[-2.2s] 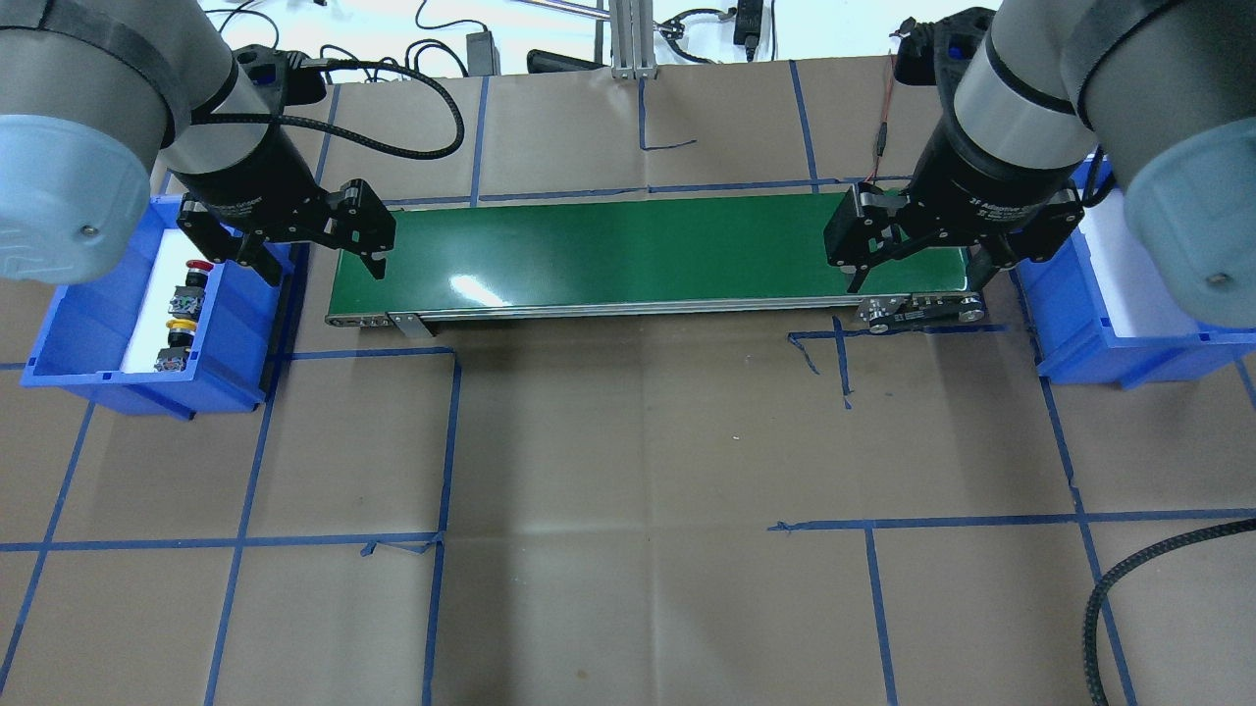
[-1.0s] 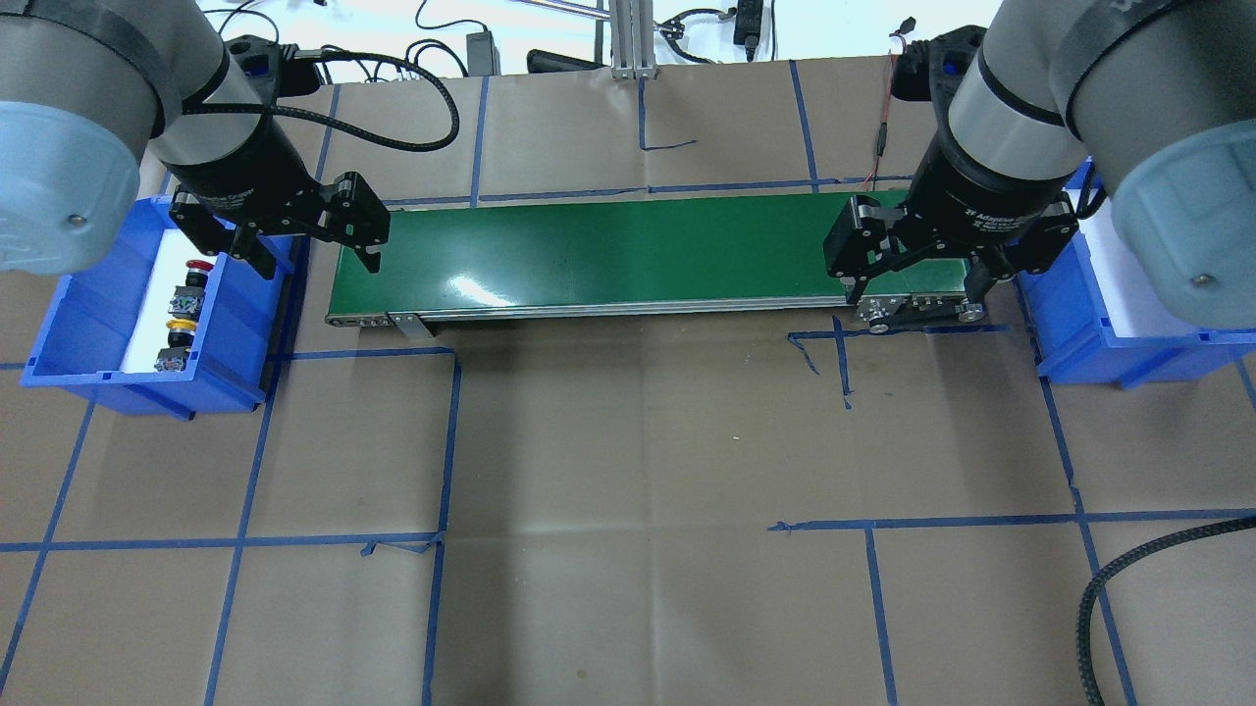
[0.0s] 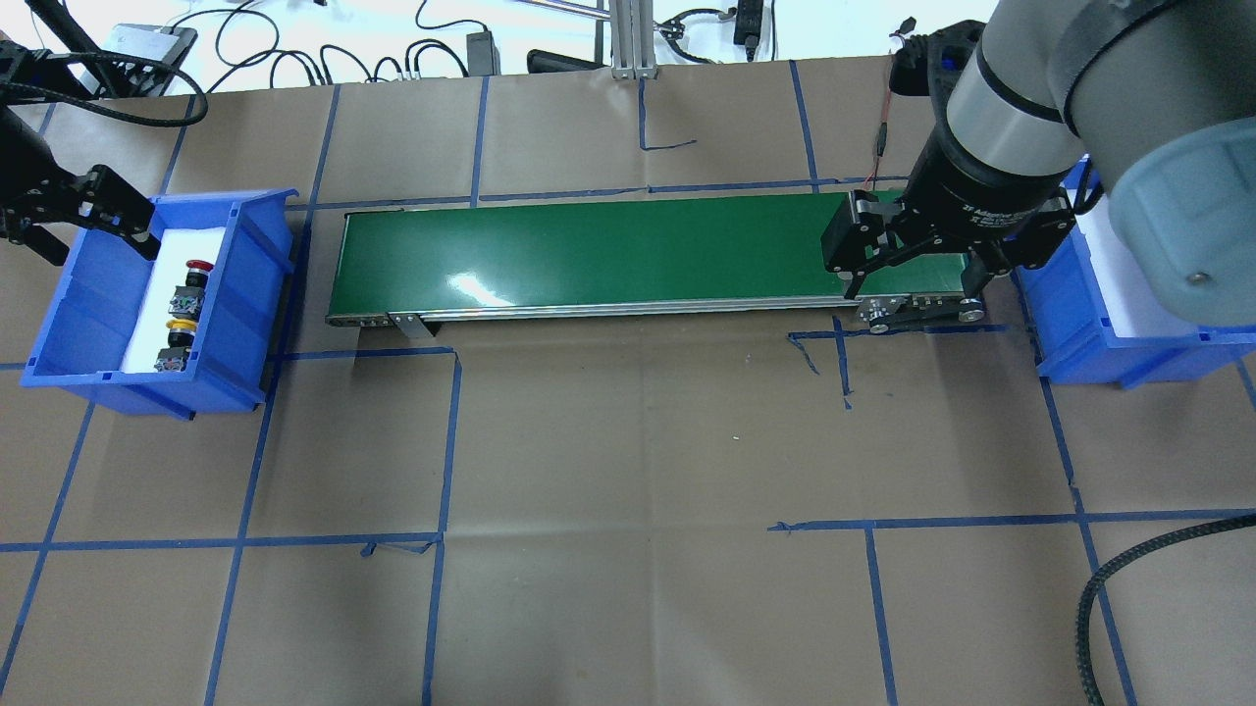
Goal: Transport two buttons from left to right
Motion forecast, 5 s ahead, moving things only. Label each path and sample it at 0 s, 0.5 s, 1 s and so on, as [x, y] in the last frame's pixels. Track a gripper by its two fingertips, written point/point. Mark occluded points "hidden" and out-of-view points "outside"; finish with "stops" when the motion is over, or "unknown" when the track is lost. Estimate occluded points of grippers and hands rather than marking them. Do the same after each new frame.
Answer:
yellow-capped push button: [175, 345] [175, 345] [175, 345] [175, 345] [175, 345] [175, 345] [175, 345] [162, 342] [180, 297] [206, 243] [255, 206]
robot's left gripper: [67, 257]/[153, 252] [40, 255]/[116, 253] [63, 283]/[135, 281] [100, 310]/[170, 307] [136, 341]/[203, 339] [148, 346]/[201, 344] [166, 349]/[194, 348] [132, 321]/[162, 319] [89, 262]/[121, 262] [157, 203]/[190, 204] [328, 201]/[360, 201]

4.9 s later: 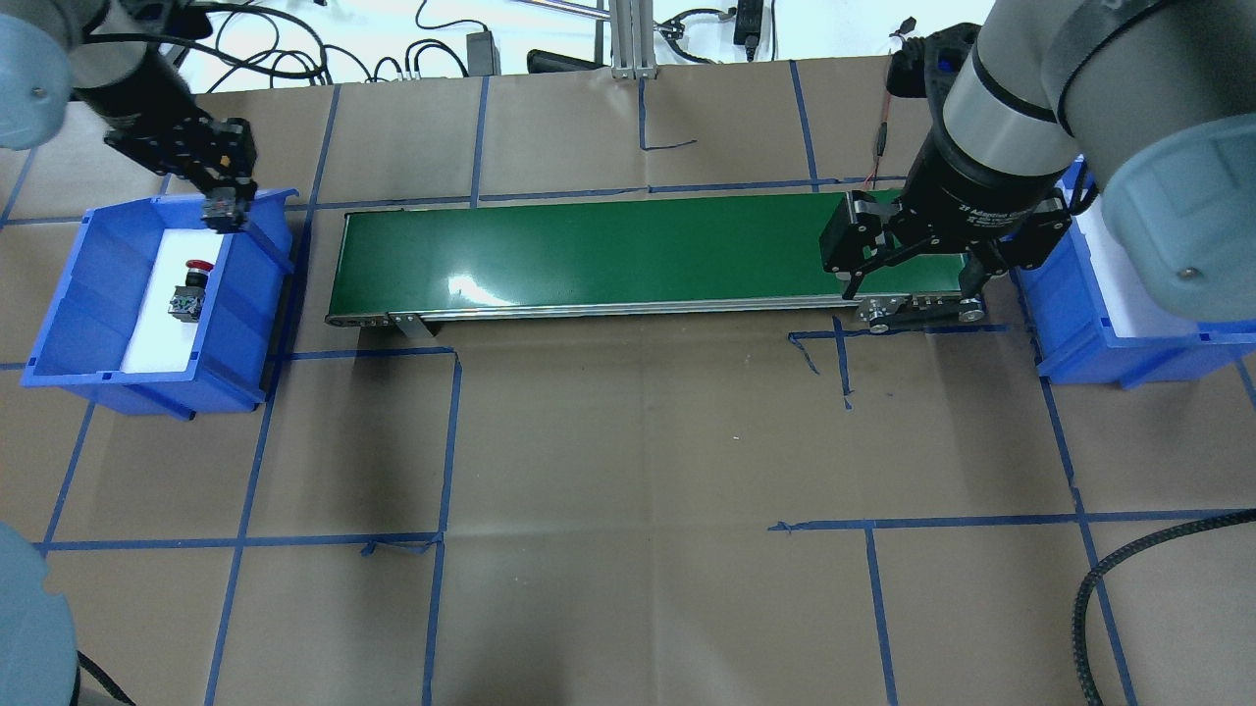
yellow-capped push button: [226, 202] [343, 219] [460, 235] [476, 244] [494, 243] [510, 243] [520, 243] [535, 241] [551, 241] [573, 241] [589, 239]
robot's left gripper: [289, 195]/[322, 195] [408, 219]/[439, 218] [449, 229]/[478, 227] [426, 229]/[486, 226] [379, 191]/[455, 187] [275, 150]/[356, 148] [150, 161]/[229, 159] [83, 194]/[156, 193] [97, 208]/[167, 208] [132, 241]/[198, 243] [155, 281]/[218, 282]

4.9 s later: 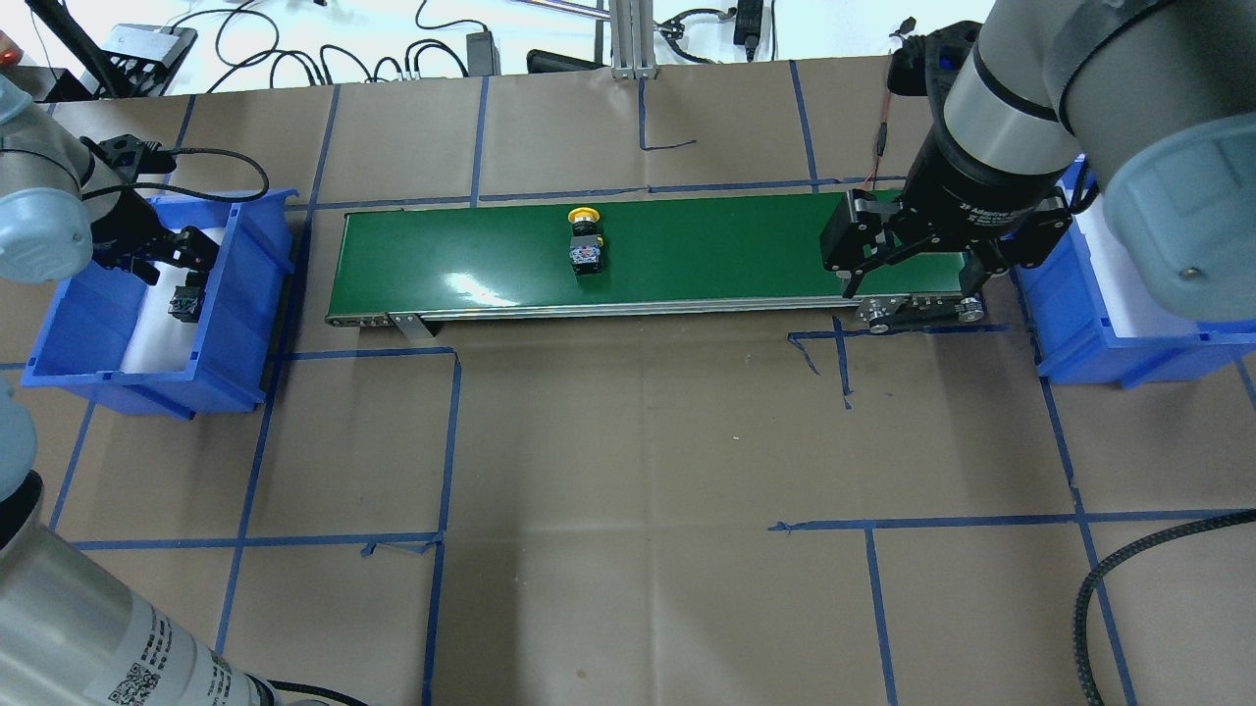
yellow-capped push button: [585, 239] [600, 239] [615, 239] [629, 239] [641, 237] [659, 237] [677, 237] [692, 236] [706, 235] [721, 234] [740, 233]
red-capped push button: [190, 290] [184, 283] [178, 277] [153, 261] [101, 234] [169, 224] [270, 220] [343, 230] [370, 239] [385, 247] [407, 253]
robot's left gripper: [155, 275]/[218, 276] [160, 290]/[221, 289] [175, 287]/[206, 287] [144, 258]/[173, 258] [85, 231]/[118, 231] [129, 227]/[163, 224] [252, 220]/[287, 213] [333, 231]/[366, 224] [361, 241]/[392, 235] [375, 251]/[405, 245] [353, 238]/[417, 224]
robot's right gripper: [851, 286]/[959, 286] [851, 286]/[959, 286] [851, 286]/[960, 286] [851, 285]/[960, 285] [851, 285]/[960, 285] [851, 284]/[960, 284] [851, 284]/[960, 284] [850, 285]/[959, 285] [837, 259]/[939, 259] [815, 217]/[907, 217] [805, 215]/[889, 216]

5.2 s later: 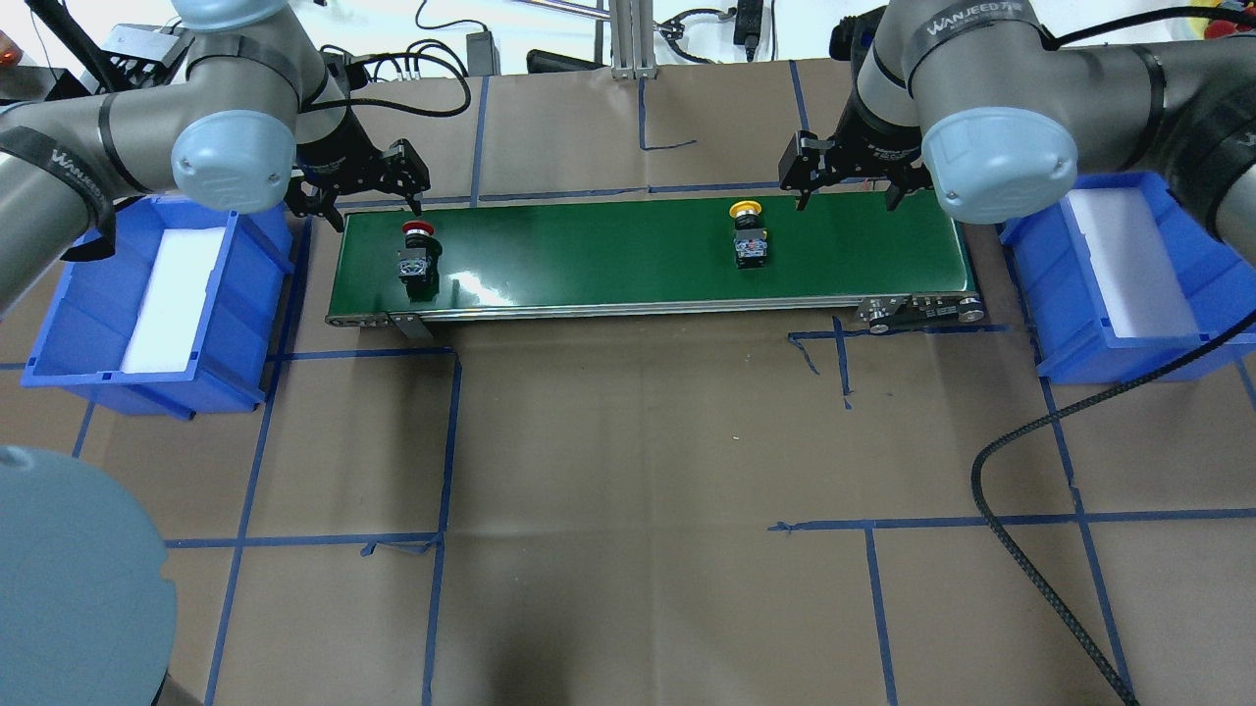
yellow-capped push button: [748, 233] [767, 232] [785, 231] [829, 217] [874, 201] [936, 186] [1126, 171] [1162, 253] [1147, 283] [1133, 301] [1130, 304]
red-capped push button: [416, 255] [433, 253] [451, 251] [469, 250] [487, 250] [504, 249] [520, 249] [537, 249] [549, 247] [569, 247] [583, 247]
robot's left gripper: [343, 225]/[414, 210] [320, 216]/[402, 201] [289, 224]/[384, 210] [279, 235]/[377, 222] stops
robot's right gripper: [805, 201]/[888, 202] [793, 192]/[868, 194] [785, 205]/[857, 207] [781, 225]/[852, 228] [793, 229]/[841, 230] [917, 178]/[951, 178] [1103, 157]/[1142, 156] [1145, 245]/[1181, 245] [1122, 284]/[1154, 286] [1114, 297]/[1146, 299] [1118, 285]/[1183, 287]

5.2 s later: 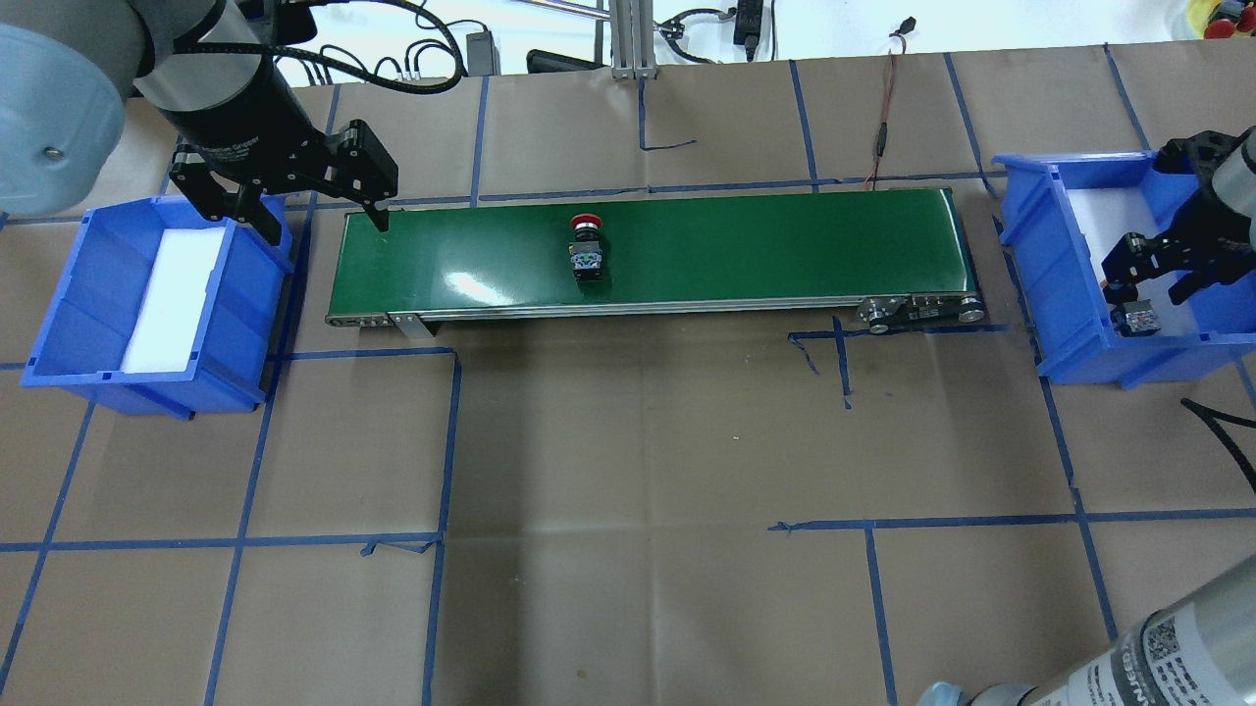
red-capped push button: [587, 247] [607, 245] [626, 244] [646, 243] [668, 242] [685, 241] [703, 241] [722, 241] [742, 240] [759, 239] [778, 238]
robot's right gripper: [1130, 263]/[1209, 264] [1146, 175]/[1238, 178] [992, 140]/[1087, 139] [863, 127]/[957, 121] [842, 141]/[933, 135] [832, 167]/[917, 162] [819, 194]/[900, 190] [789, 205]/[863, 207] [783, 213]/[855, 216] stops

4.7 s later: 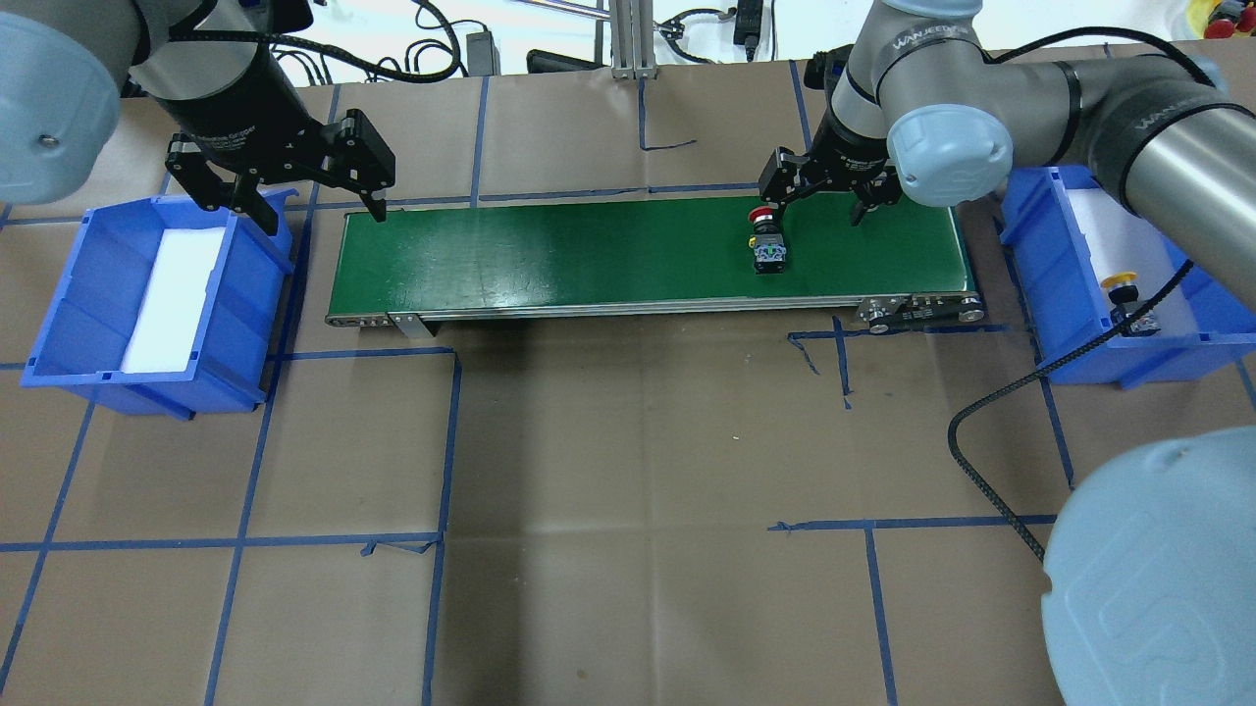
red-capped push button: [767, 239] [787, 237] [804, 237] [853, 222] [940, 185] [1026, 166] [1112, 174] [1123, 206] [1107, 224] stops
robot's right gripper: [781, 213]/[853, 216] [779, 217]/[850, 221] [779, 239]/[847, 242] [792, 249]/[841, 251] [867, 212]/[900, 214] [1036, 142]/[1073, 143] [1118, 160]/[1153, 158] [1103, 217]/[1135, 216] [1089, 237]/[1119, 237] [1084, 227]/[1127, 226] [1096, 193]/[1166, 189]

